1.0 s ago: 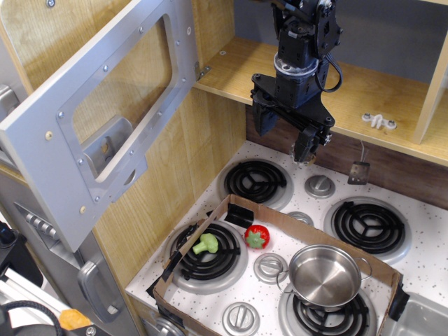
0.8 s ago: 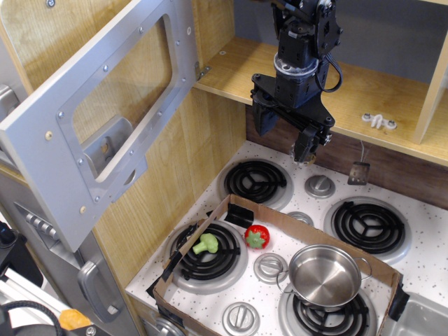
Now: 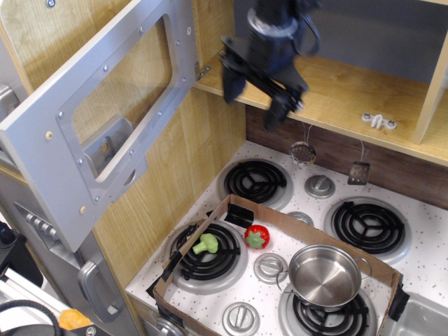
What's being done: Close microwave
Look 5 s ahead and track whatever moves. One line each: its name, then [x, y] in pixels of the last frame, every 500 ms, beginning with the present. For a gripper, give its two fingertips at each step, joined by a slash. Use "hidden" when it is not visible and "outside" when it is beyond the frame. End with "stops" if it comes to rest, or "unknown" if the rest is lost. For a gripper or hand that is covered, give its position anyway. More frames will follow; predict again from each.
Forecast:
gray microwave door: [112, 107] [112, 107] [112, 107] [112, 107] [112, 107] [111, 107] [119, 111] [181, 120] [279, 98] [308, 80] [314, 73]
black robot gripper: [230, 102]/[270, 129] [173, 47]/[213, 73] [122, 0]/[162, 23] [92, 0]/[132, 16] [97, 1]/[139, 31] [105, 31]/[149, 61] [115, 42]/[160, 71] [156, 39]/[201, 62] outside outside [255, 18]/[305, 35]

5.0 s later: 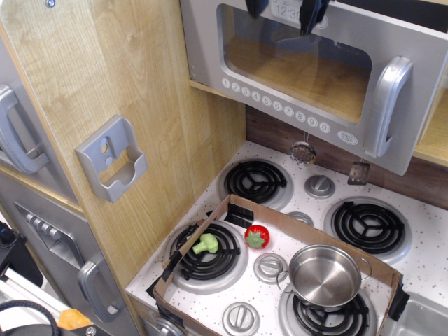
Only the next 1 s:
gray microwave door: [314, 73] [318, 66] [319, 62]
black robot gripper: [255, 18]/[305, 35] [270, 30]/[317, 47] [277, 34]/[323, 51]

